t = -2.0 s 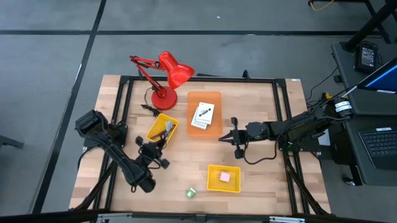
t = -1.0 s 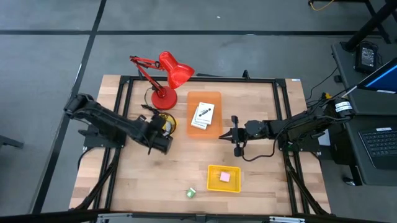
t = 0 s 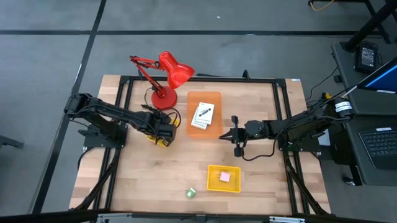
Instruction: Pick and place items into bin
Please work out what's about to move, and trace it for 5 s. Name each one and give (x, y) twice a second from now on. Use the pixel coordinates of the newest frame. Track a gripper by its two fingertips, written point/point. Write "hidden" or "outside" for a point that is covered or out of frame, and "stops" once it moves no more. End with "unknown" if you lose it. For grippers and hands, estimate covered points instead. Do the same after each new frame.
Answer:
robot's left gripper: (161, 131)/(162, 131) (164, 130)/(165, 132) (164, 130)/(166, 132) (162, 128)/(164, 131) (165, 129)/(165, 130) (170, 153)/(170, 153) (180, 177)/(180, 177) (178, 177)/(178, 177) (170, 171)/(170, 171) (170, 173)/(170, 173) (168, 177)/(168, 177)
robot's right gripper: (219, 138)/(219, 138) (219, 138)/(219, 138) (219, 138)/(219, 138) (219, 138)/(219, 138) (219, 137)/(219, 137) (218, 136)/(218, 136) (219, 145)/(219, 145) (221, 155)/(221, 155) (220, 155)/(220, 155) (211, 161)/(211, 161) (203, 180)/(203, 180)

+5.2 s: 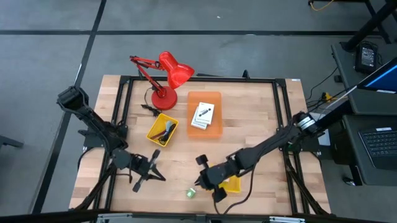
small green and white sharpener: (191, 193) (191, 193) hidden hidden hidden hidden hidden hidden hidden hidden (196, 179)
robot's left gripper: (166, 180)/(166, 180) (160, 187)/(160, 187) (157, 190)/(157, 190) (157, 190)/(157, 190) (157, 190)/(157, 190) (157, 190)/(157, 190) (157, 189)/(157, 190) (157, 189)/(157, 189) stops
robot's right gripper: (197, 184)/(197, 183) (190, 197)/(187, 189) (190, 201)/(186, 194) (193, 199)/(189, 192) (193, 196)/(189, 189) (193, 195)/(190, 188) (192, 195)/(189, 189) (193, 194)/(191, 189) (195, 191)/(193, 186) (193, 186)/(192, 180) (194, 182)/(193, 177)

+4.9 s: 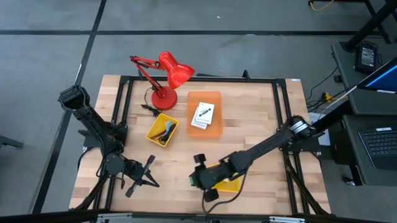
small green and white sharpener: (193, 180) (207, 172) (220, 167) (224, 165) hidden hidden hidden hidden hidden (215, 182) (215, 182)
robot's left gripper: (159, 187)/(159, 187) (159, 186)/(159, 186) (164, 176)/(164, 176) (169, 168)/(169, 168) stops
robot's right gripper: (192, 184)/(190, 178) (204, 176)/(203, 171) (218, 172)/(217, 166) (223, 169)/(223, 163) (222, 170)/(223, 165) (221, 178)/(222, 173) (218, 183)/(219, 177) (219, 183)/(220, 177) (218, 185)/(219, 177) (222, 176)/(221, 174) (221, 165)/(221, 165)

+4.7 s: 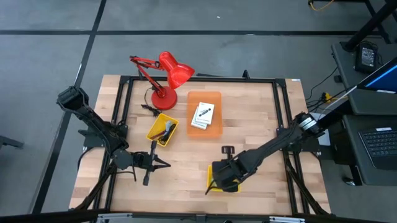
robot's left gripper: (171, 166)/(171, 166) (171, 165)/(171, 165) (174, 155)/(174, 155) (162, 137)/(162, 137) (155, 122)/(155, 122) (156, 121)/(156, 122) (157, 118)/(157, 118) stops
robot's right gripper: (222, 170)/(222, 170) (221, 165)/(221, 165) (225, 153)/(225, 153) (226, 141)/(226, 141) (233, 133)/(233, 133) (235, 131)/(235, 131) (243, 123)/(243, 123) (247, 126)/(247, 126) (246, 128)/(246, 128) (246, 128)/(246, 128) (247, 135)/(247, 135)

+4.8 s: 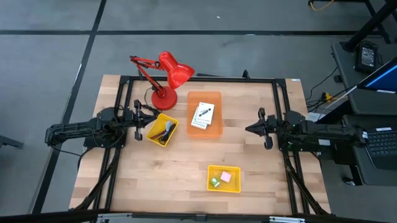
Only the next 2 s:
robot's right gripper: (246, 129)/(246, 129) (252, 139)/(252, 139) stops

